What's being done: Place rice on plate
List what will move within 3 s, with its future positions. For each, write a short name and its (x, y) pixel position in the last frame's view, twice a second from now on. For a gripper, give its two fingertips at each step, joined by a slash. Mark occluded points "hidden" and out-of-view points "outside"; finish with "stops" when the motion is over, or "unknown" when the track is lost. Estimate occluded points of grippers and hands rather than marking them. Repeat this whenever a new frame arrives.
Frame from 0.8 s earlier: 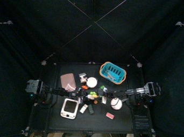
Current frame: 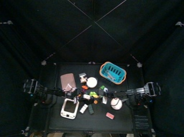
white rice block: (87, 97) (76, 92) (68, 87) (67, 86) stops
robot's left gripper: (87, 94)/(87, 99) (76, 90)/(76, 96) (69, 85)/(71, 90) (68, 84)/(70, 88) stops

